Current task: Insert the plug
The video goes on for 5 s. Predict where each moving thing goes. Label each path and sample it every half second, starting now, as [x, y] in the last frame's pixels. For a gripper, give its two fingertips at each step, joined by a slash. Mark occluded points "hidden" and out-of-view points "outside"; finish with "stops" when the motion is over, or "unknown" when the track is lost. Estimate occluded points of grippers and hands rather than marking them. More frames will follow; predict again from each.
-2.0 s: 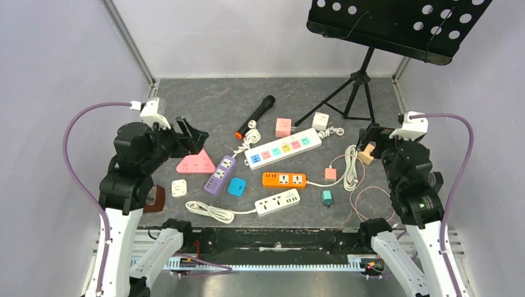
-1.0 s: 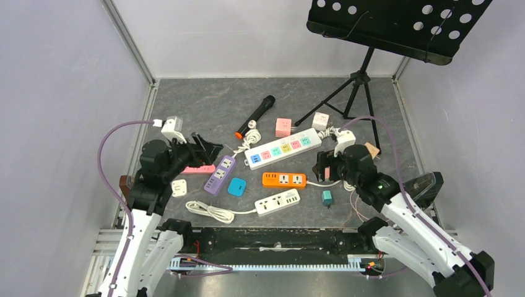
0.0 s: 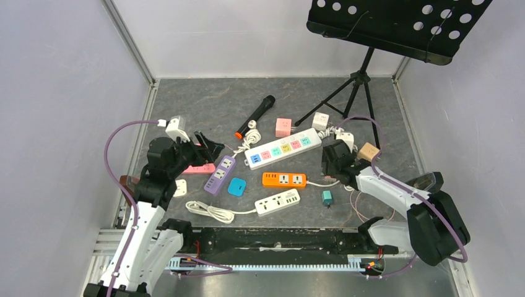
pink charger plug: [331, 174] hidden hidden [294, 142] [297, 136] [300, 134] [298, 134] [295, 135] [291, 138] [288, 141] [292, 133]
robot's left gripper: [207, 147]/[222, 145] [212, 149]/[226, 147] [252, 157]/[264, 160] [277, 151]/[291, 159] [289, 136]/[304, 144] [293, 134]/[306, 142] [295, 134]/[308, 144] [296, 136]/[300, 140] [289, 141]/[293, 146] [288, 141]/[292, 146] [275, 136]/[290, 151]
robot's right gripper: [327, 169]/[344, 170] [323, 171]/[332, 171] [296, 149]/[303, 149] [293, 137]/[297, 140] [297, 132]/[299, 137] [299, 131]/[301, 136] [297, 133]/[298, 139] [294, 131]/[299, 141] [293, 135]/[301, 141] [287, 139]/[292, 142] [291, 131]/[298, 133]

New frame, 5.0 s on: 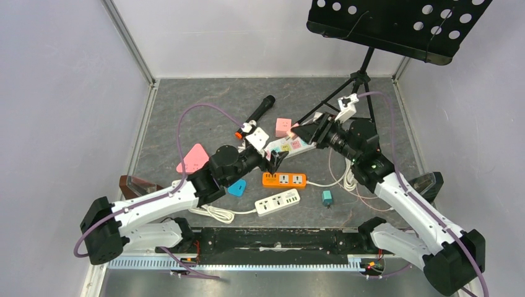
pink charger plug: [293, 132] [306, 135] hidden hidden hidden hidden hidden hidden hidden hidden hidden
robot's left gripper: [273, 136]/[288, 151] [249, 145]/[267, 156] [246, 151]/[263, 161] [245, 152]/[263, 161] [244, 152]/[262, 161] [244, 152]/[262, 161] [244, 152]/[262, 161] stops
robot's right gripper: [294, 128]/[301, 129] [309, 127]/[320, 126] [306, 135]/[316, 131] [304, 133]/[314, 129] [303, 132]/[312, 128] [301, 134]/[311, 130] [302, 136]/[312, 133] [301, 138]/[311, 135] [301, 138]/[312, 135] [294, 138]/[314, 132] [300, 136]/[313, 132]

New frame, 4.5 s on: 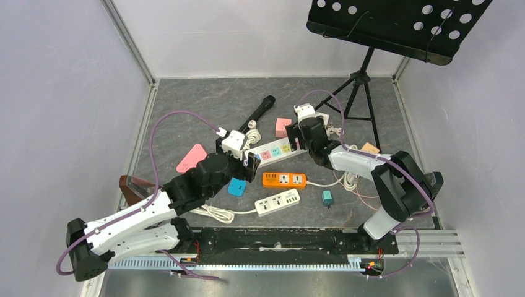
teal plug: [326, 198] [326, 198] [326, 198] [326, 198] [326, 198] [326, 198] [323, 194] [316, 186] [291, 154] [284, 144] [284, 142]
robot's left gripper: [240, 151]/[259, 160] [240, 151]/[259, 160] [240, 151]/[259, 160] [240, 151]/[259, 160] [239, 150]/[259, 159] [237, 152]/[257, 161] [239, 154]/[258, 162] [242, 157]/[261, 166] [256, 157]/[273, 167] [271, 146]/[287, 156] [286, 151]/[287, 151]
robot's right gripper: [294, 138]/[315, 132] [300, 136]/[312, 132] [300, 136]/[310, 134] [300, 139]/[310, 136] [303, 141]/[321, 138] [317, 172]/[330, 171] [324, 193]/[329, 192] [311, 179]/[316, 178] [288, 144]/[290, 143] [282, 132]/[284, 130] [282, 130]/[283, 128]

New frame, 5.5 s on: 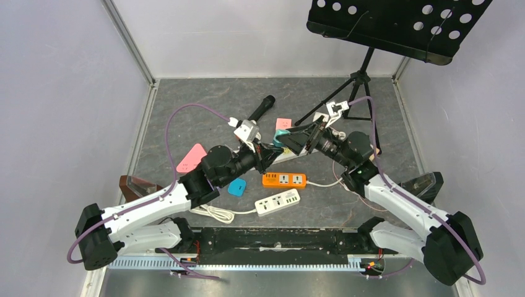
robot's left gripper: [283, 148]/[283, 148] [274, 146]/[274, 146] [271, 149]/[271, 149] [270, 151]/[270, 151] [250, 138]/[266, 153] [239, 144]/[257, 157] [241, 148]/[259, 160] [240, 149]/[258, 160] [243, 148]/[261, 160] [267, 152]/[283, 165] [261, 147]/[274, 153]
robot's right gripper: [278, 136]/[285, 130] [273, 138]/[285, 137] [272, 141]/[283, 142] [271, 142]/[277, 143] [277, 132]/[284, 132] [286, 134]/[296, 131] [290, 141]/[299, 138] [291, 140]/[300, 136] [291, 141]/[300, 138] [284, 140]/[292, 136] [283, 142]/[291, 138]

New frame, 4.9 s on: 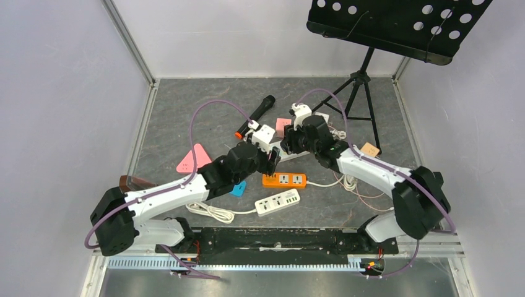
robot's left gripper: [266, 148]/[280, 156] [253, 148]/[266, 152] [249, 148]/[262, 151] [247, 148]/[261, 150] [246, 148]/[259, 151] [245, 148]/[258, 150] [239, 147]/[253, 149] [231, 148]/[246, 150] [233, 150]/[248, 152] [230, 150]/[245, 152] [228, 151]/[244, 153]

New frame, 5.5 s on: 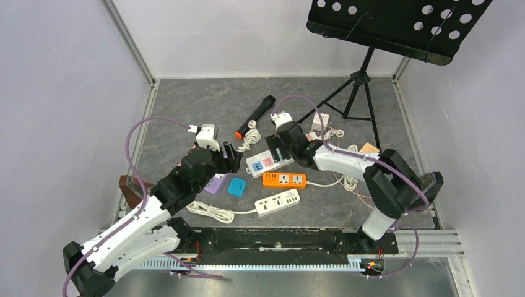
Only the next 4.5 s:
robot's left gripper: [224, 152]/[241, 153] [222, 153]/[240, 154] [222, 153]/[239, 153] [222, 153]/[239, 153] [221, 152]/[239, 153] [218, 156]/[236, 157] [197, 142]/[216, 141] stops
robot's right gripper: [276, 152]/[294, 143] [281, 155]/[295, 149] [281, 153]/[293, 147] [283, 152]/[292, 148] [282, 150]/[291, 146] [271, 148]/[288, 138] [241, 183]/[249, 164] [232, 193]/[238, 172] [237, 193]/[241, 178] [249, 182]/[255, 168]

